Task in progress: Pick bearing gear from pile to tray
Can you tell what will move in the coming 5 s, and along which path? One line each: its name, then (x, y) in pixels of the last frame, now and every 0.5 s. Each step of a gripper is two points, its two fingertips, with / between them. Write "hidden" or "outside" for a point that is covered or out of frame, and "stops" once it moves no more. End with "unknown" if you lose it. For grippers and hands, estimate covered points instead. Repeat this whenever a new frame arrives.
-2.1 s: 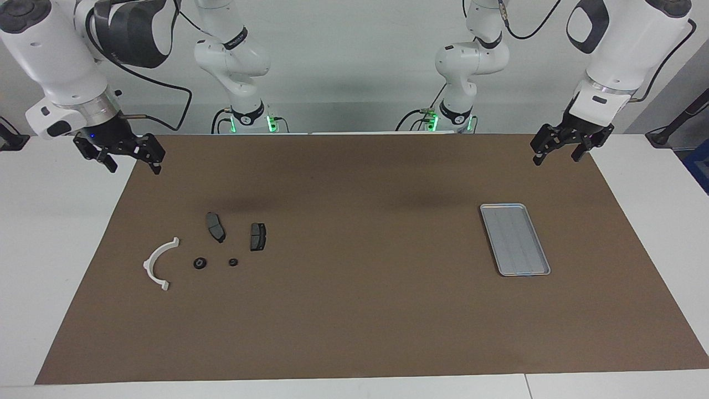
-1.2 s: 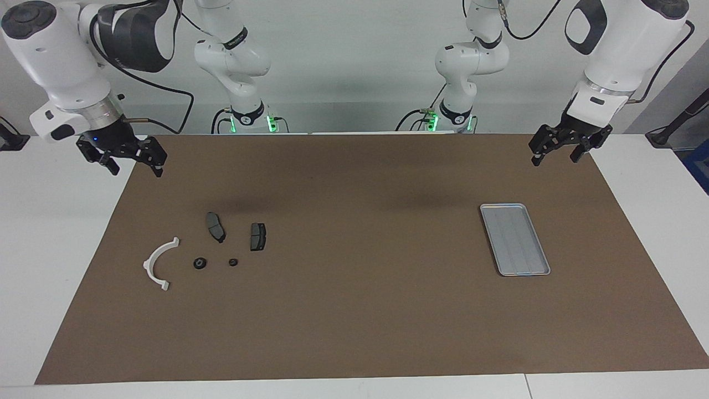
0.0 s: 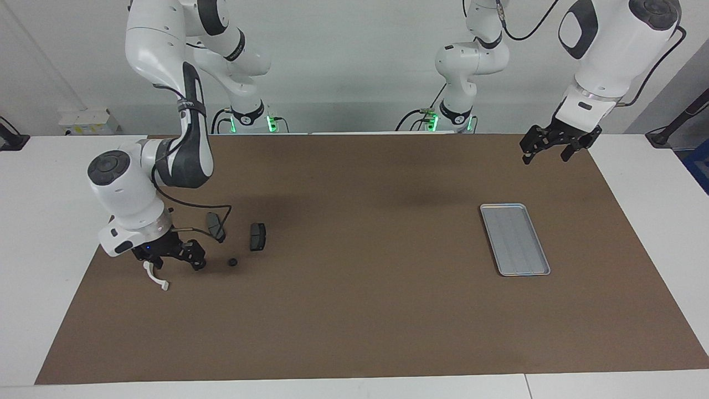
larger black bearing gear: (199, 263) (199, 263) (199, 263) (199, 263) (199, 263) (195, 260) (239, 256) (301, 257) (334, 259) (343, 259) (346, 255)
robot's left gripper: (528, 161)/(564, 158) (534, 164)/(568, 160) (530, 163)/(564, 158) (524, 165)/(555, 158) (518, 165)/(549, 158) (506, 165)/(536, 156) stops
robot's right gripper: (161, 266)/(196, 267) (174, 269)/(207, 270) (181, 270)/(213, 271) (186, 269)/(217, 270) (194, 269)/(210, 270) (183, 266)/(194, 267) (235, 260)/(246, 262) (302, 259)/(313, 261) (328, 261)/(338, 264) (338, 262)/(347, 264) (341, 259)/(350, 262)

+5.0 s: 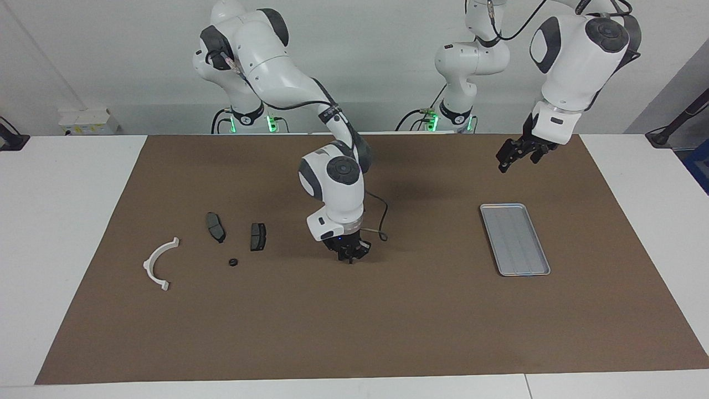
robot's left gripper: (504, 170)/(533, 161) (504, 171)/(533, 162) (470, 179)/(498, 170) (397, 203)/(425, 191) (355, 245)/(382, 230) (342, 255)/(367, 239) (331, 255)/(356, 240) (337, 260)/(361, 245) (338, 263)/(361, 247) (338, 259)/(355, 249) (342, 257)/(351, 251)
robot's right gripper: (341, 259)/(350, 262) (327, 257)/(351, 266) (279, 267)/(310, 274) (205, 261)/(240, 261) (219, 252)/(251, 251) (213, 251)/(245, 250) (210, 256)/(242, 256) (212, 258)/(244, 258) (212, 258)/(243, 258) (217, 259)/(247, 259) (226, 262)/(238, 262)

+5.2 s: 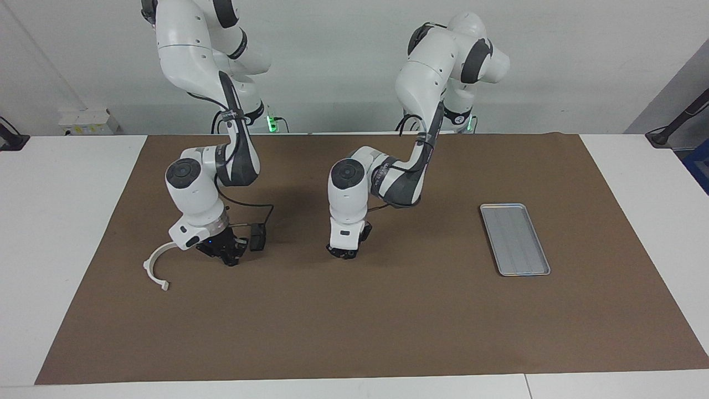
larger black bearing gear: (346, 255) (394, 236) (453, 219) (492, 219) (512, 223) (502, 223) stops
smaller black bearing gear: (233, 262) (237, 262) (277, 252) (332, 245) (355, 248) (360, 250) (361, 253) (361, 256) (361, 256) (361, 256) hidden
robot's left gripper: (346, 257)/(355, 250) (391, 236)/(400, 229) (453, 219)/(463, 215) (493, 223)/(503, 220) (508, 225)/(518, 222) (499, 225)/(509, 223) (498, 225)/(508, 222) (497, 225)/(510, 222) (494, 230)/(512, 224) (417, 235)/(436, 227) (360, 265)/(378, 254)
robot's right gripper: (228, 262)/(236, 262) (220, 262)/(228, 263) (279, 247)/(287, 248) (335, 243)/(343, 245) (353, 247)/(361, 249) (357, 249)/(365, 251) (357, 254)/(365, 256) (347, 253)/(367, 259) (269, 253)/(306, 259) (112, 220)/(160, 222) (86, 184)/(133, 187)

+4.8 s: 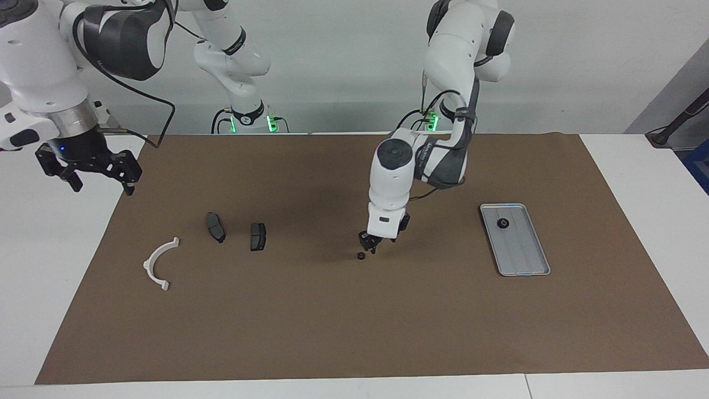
smaller black bearing gear: (361, 256) hidden hidden hidden (360, 260) (427, 241) (497, 247) (513, 248) stops
robot's left gripper: (373, 251)/(392, 240) (359, 269)/(376, 257) (352, 265)/(369, 253) (352, 265)/(366, 256) (361, 264)/(367, 259) (431, 243)/(438, 240) (507, 252)/(515, 250) (519, 252)/(526, 250) (518, 252)/(525, 250) (516, 252)/(524, 250) (525, 238)/(553, 230)
robot's right gripper: (81, 189)/(129, 193) (95, 196)/(139, 197) (121, 202)/(161, 202) (147, 201)/(186, 202) (143, 191)/(182, 192) (153, 179)/(192, 178) (166, 178)/(206, 177) (166, 178)/(206, 177) (165, 178)/(205, 177) (158, 177)/(198, 177) (160, 177)/(199, 176)

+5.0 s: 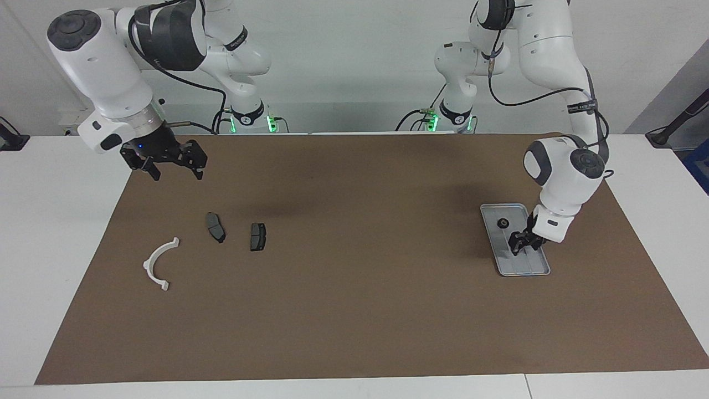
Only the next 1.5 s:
robot's left gripper: (523, 241)/(550, 234) (540, 188)/(570, 182) (545, 178)/(575, 173) (541, 181)/(575, 176)

